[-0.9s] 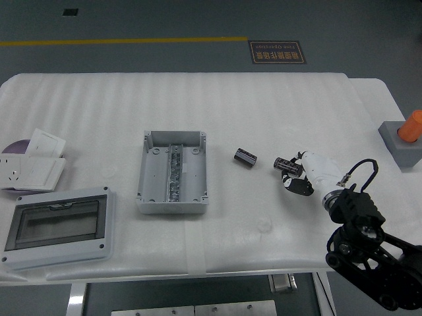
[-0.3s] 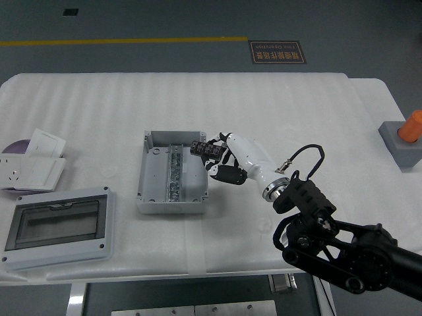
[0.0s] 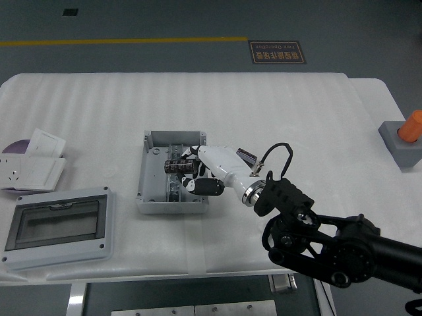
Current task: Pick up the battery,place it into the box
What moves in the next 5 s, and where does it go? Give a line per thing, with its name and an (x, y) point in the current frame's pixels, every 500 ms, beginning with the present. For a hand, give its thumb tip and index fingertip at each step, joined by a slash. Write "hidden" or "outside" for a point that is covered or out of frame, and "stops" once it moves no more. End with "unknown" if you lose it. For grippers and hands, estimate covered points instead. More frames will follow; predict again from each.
larger black cylindrical battery: (181, 167) (185, 190) (192, 185) stops
smaller black cylindrical battery: (245, 157) (245, 157) (245, 157) (245, 157) (245, 157) (246, 157) (246, 157) (244, 156) (233, 150) (208, 148) (189, 164)
white five-fingered robot hand: (179, 175)/(183, 157) (173, 187)/(173, 151) (220, 147)/(231, 116) (228, 165)/(241, 137) (234, 166)/(247, 141) (239, 166)/(249, 148) (242, 164)/(249, 151) (243, 162)/(248, 150) (232, 157)/(236, 144) (207, 156)/(210, 140) (190, 171)/(187, 151)

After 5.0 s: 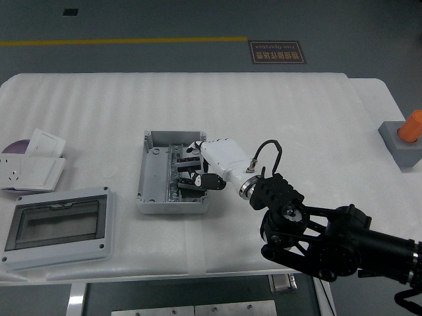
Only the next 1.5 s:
white five-fingered robot hand: (190, 171)/(187, 151) (211, 151)/(214, 123) (278, 129)/(290, 103) (326, 121)/(342, 97)

